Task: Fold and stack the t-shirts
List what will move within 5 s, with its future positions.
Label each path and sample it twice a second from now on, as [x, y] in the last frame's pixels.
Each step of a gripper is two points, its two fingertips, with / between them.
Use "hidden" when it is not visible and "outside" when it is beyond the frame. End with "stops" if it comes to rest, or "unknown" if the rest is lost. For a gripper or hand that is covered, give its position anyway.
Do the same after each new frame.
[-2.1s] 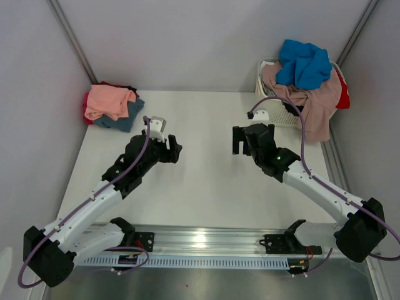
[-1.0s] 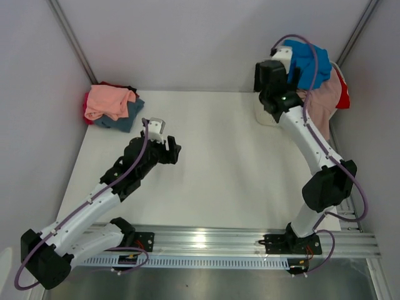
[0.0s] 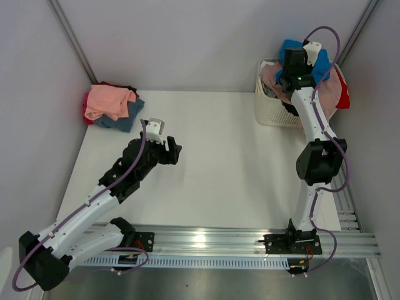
blue t-shirt: [304, 64] [267, 68] [186, 108] [215, 134] [234, 159] [219, 178] [211, 187] [212, 188] [208, 184] [202, 177] [195, 170]
robot's left gripper: [165, 143]/[181, 146] [164, 142]/[180, 145] [157, 139]/[179, 140] [153, 141]/[175, 139] [154, 144]/[176, 141] [146, 145]/[167, 139] [175, 155]/[193, 153] [182, 180]/[199, 178] [180, 188]/[189, 186] [182, 185]/[182, 185] [173, 158]/[173, 158]
robot's right gripper: [304, 79]/[304, 79] [260, 71]/[260, 71] [210, 79]/[210, 79] [250, 151]/[250, 151] [216, 139]/[216, 139] [217, 140]/[217, 140] [235, 169]/[245, 167] [234, 167]/[248, 164] [237, 166]/[246, 164] [242, 165]/[242, 165] [226, 169]/[245, 166]

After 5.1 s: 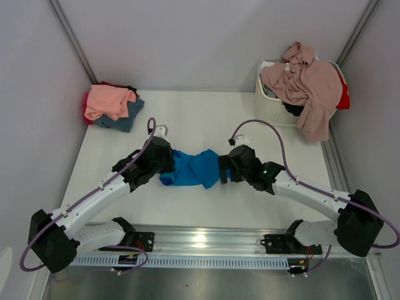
blue t-shirt: [194, 169] [194, 170] [193, 171] [193, 172] [192, 169] [195, 144] [203, 123] [216, 120] [214, 145] [206, 165] [204, 171]
robot's left gripper: [173, 162]/[173, 162] [174, 165]/[174, 165] [174, 166]/[174, 166] [174, 166]/[174, 166] [171, 166]/[171, 166] [118, 129]/[118, 129] [127, 135]/[127, 135] [109, 110]/[109, 110] [122, 134]/[122, 134] [135, 138]/[135, 138] [146, 141]/[146, 141]
robot's right gripper: [221, 174]/[242, 170] [207, 175]/[224, 169] [192, 161]/[202, 157] [191, 162]/[191, 162] [197, 159]/[197, 159] [270, 114]/[270, 114] [284, 117]/[284, 117] [326, 100]/[326, 100] [306, 120]/[306, 120] [297, 119]/[307, 123] [254, 126]/[273, 128]

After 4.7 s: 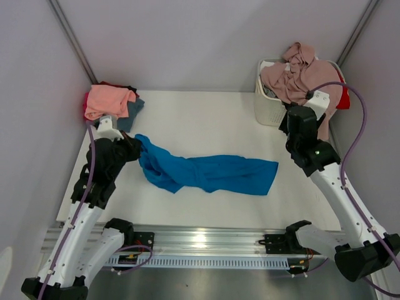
blue t-shirt: [203, 171] [204, 171] [204, 171] [203, 171] [202, 171] [204, 172] [205, 171] [200, 168] [197, 161] [186, 173] [186, 173]
robot's left gripper: [140, 140]/[140, 140] [149, 141]/[149, 141] [160, 139]/[160, 139] [158, 129]/[158, 129] [157, 131]/[157, 131] [157, 133]/[157, 133] [155, 136]/[155, 136] [154, 138]/[154, 138] [157, 140]/[157, 140] stops
robot's right gripper: [290, 118]/[306, 124] [238, 133]/[255, 134] [194, 162]/[205, 159] [205, 182]/[214, 179] [209, 188]/[215, 186] [211, 192]/[217, 190] [220, 188]/[220, 188] [221, 146]/[221, 146] [226, 142]/[229, 141] [201, 158]/[215, 150] [207, 178]/[221, 170]

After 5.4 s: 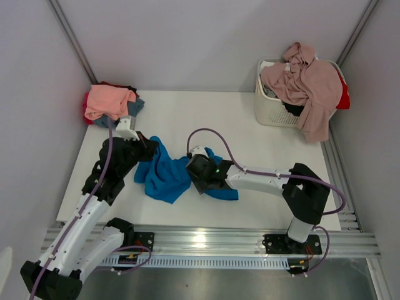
blue t-shirt: [186, 173] [186, 173] [183, 172] [188, 170] [201, 170] [203, 171] [206, 174] stops
robot's left gripper: [158, 142]/[158, 142] [157, 144]/[157, 144] [157, 145]/[157, 145] [157, 145]/[157, 145] [157, 145]/[157, 145] [160, 147]/[160, 147] [202, 170]/[202, 170] [193, 168]/[204, 173] [162, 142]/[183, 149] [146, 141]/[169, 142] [143, 141]/[166, 141]
robot's right gripper: [202, 186]/[213, 179] [202, 191]/[208, 187] [209, 178]/[209, 178] [247, 153]/[247, 153] [258, 156]/[269, 157] [229, 147]/[250, 147] [196, 168]/[213, 164] [196, 172]/[212, 168] [194, 172]/[210, 167] [197, 157]/[218, 150] [186, 175]/[202, 167]

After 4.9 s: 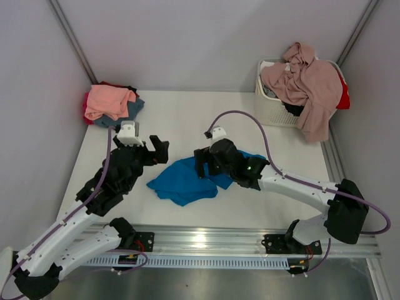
blue t-shirt: [206, 175] [206, 175] [206, 175] [206, 175] [206, 175] [206, 175] [205, 173] [217, 169] [242, 163] [258, 160] [254, 163]
robot's left gripper: [144, 141]/[167, 141] [133, 144]/[157, 140] [117, 149]/[140, 142] [114, 153]/[138, 146] [111, 157]/[134, 150] [111, 158]/[134, 151] [115, 156]/[138, 149] [134, 152]/[156, 147] [164, 150]/[184, 149] [216, 126]/[231, 123] [245, 157]/[255, 150]
robot's right gripper: [195, 168]/[214, 161] [173, 184]/[184, 174] [157, 192]/[165, 183] [152, 197]/[159, 188] [148, 192]/[155, 183] [154, 186]/[154, 185] [168, 173]/[168, 173] [249, 100]/[249, 100] [290, 101]/[290, 101] [294, 102]/[294, 102] [273, 106]/[273, 106]

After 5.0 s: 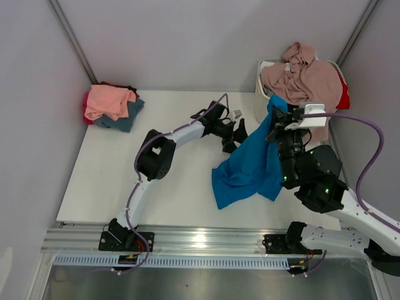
blue t-shirt: [253, 162] [257, 171] [245, 165] [200, 134] [216, 159] [219, 166] [221, 168] [221, 171] [219, 174] stops
robot's left gripper: [242, 155]/[253, 148] [261, 182]/[270, 179] [248, 183]/[248, 183] [160, 112]/[160, 112] [189, 176]/[189, 176] [182, 168]/[193, 169] [168, 164]/[186, 161] [169, 193]/[183, 190] [180, 192]/[189, 190] [192, 193]/[201, 193] [193, 198]/[199, 198]
robot's right gripper: [274, 106]/[274, 106] [265, 109]/[265, 109] [259, 114]/[259, 114] [258, 115]/[258, 115] [251, 116]/[251, 116] [247, 116]/[247, 116] [262, 118]/[262, 118] [271, 123]/[271, 123] [266, 124]/[266, 124] stops

